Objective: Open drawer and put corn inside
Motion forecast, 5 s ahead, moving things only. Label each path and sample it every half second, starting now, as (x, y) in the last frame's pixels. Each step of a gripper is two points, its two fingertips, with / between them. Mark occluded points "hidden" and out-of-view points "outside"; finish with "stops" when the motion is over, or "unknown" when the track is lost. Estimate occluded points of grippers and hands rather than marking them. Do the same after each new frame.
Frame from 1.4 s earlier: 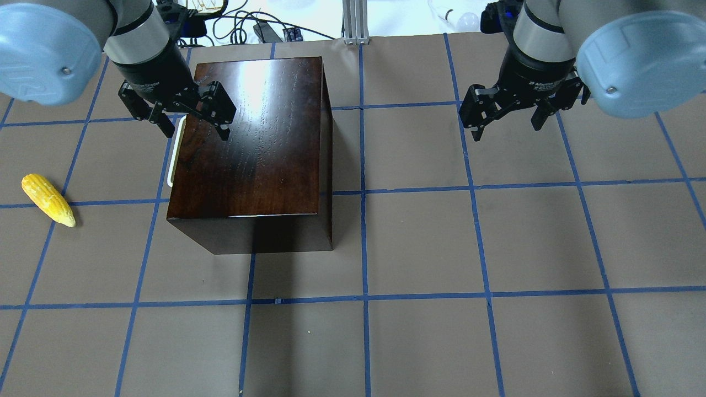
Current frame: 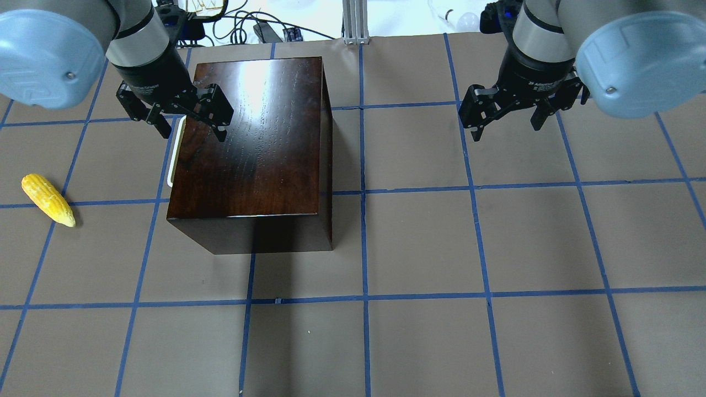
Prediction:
robot's left gripper: (172, 135)/(223, 138) (173, 134)/(223, 137) (173, 134)/(223, 137) (173, 133)/(223, 136) (173, 118)/(222, 120) (135, 109)/(186, 106) (100, 110)/(148, 101) (83, 122)/(126, 117) (104, 127)/(141, 121) (124, 145)/(158, 138) (135, 150)/(168, 142)

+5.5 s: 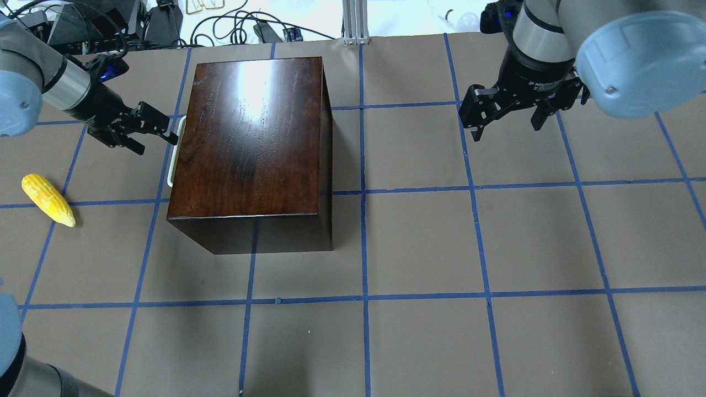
wooden drawer with white handle: (238, 152) (238, 152) (238, 152) (237, 152) (234, 152) (232, 152) (227, 153) (220, 153) (211, 153) (201, 154) (190, 154)
robot's left gripper: (146, 151)/(177, 142) (153, 152)/(183, 142) (156, 155)/(186, 146) (156, 153)/(186, 144) (152, 148)/(182, 140) (150, 147)/(179, 140) (146, 144)/(176, 140) (137, 140)/(167, 137) (129, 140)/(160, 138) (120, 138)/(150, 137) (109, 140)/(139, 140)

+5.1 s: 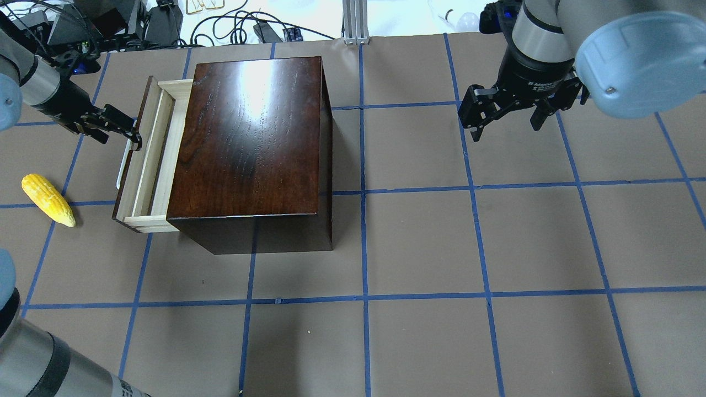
wooden drawer with white handle: (189, 154) (180, 156) (171, 156) stops
robot's left gripper: (108, 141)/(138, 140) (98, 140)/(129, 139) (89, 140)/(119, 141) (83, 138)/(114, 140) (62, 135)/(95, 134) (20, 149)/(55, 139) (21, 163)/(56, 147) (26, 180)/(60, 162) (21, 198)/(55, 178) (30, 203)/(62, 184) (40, 204)/(64, 190)

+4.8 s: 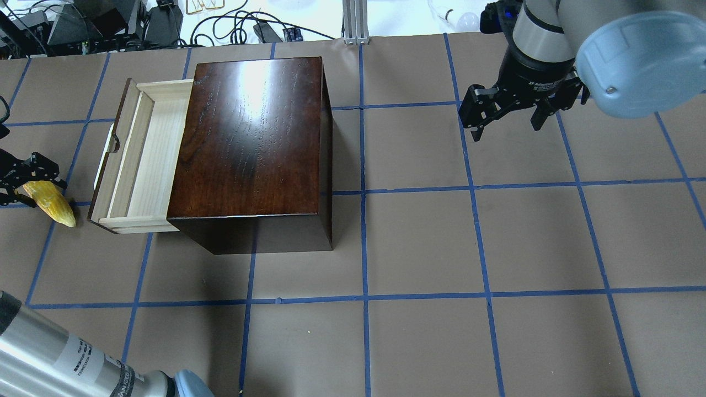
yellow corn cob: (47, 200) (46, 199) (37, 175) (27, 126) (74, 103) (128, 113) (147, 129) (156, 136) (157, 139) (152, 141) (148, 143)
robot's left gripper: (34, 204)/(64, 186) (42, 199)/(57, 190) (29, 172)/(46, 163) (19, 121)/(33, 116) (70, 94)/(83, 93) (132, 109)/(144, 111) (146, 127)/(157, 128) (156, 136)/(166, 136) (155, 134)/(171, 134) (135, 119)/(173, 120) (126, 99)/(169, 99)

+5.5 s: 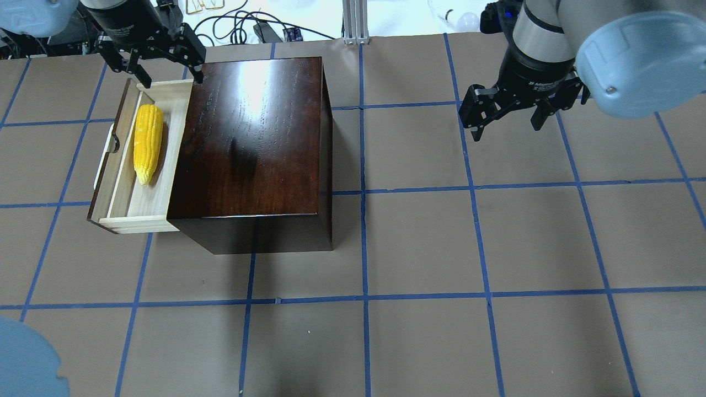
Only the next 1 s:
robot's left gripper: (154, 85)/(202, 80) (191, 94)/(241, 92) (204, 113)/(254, 113)

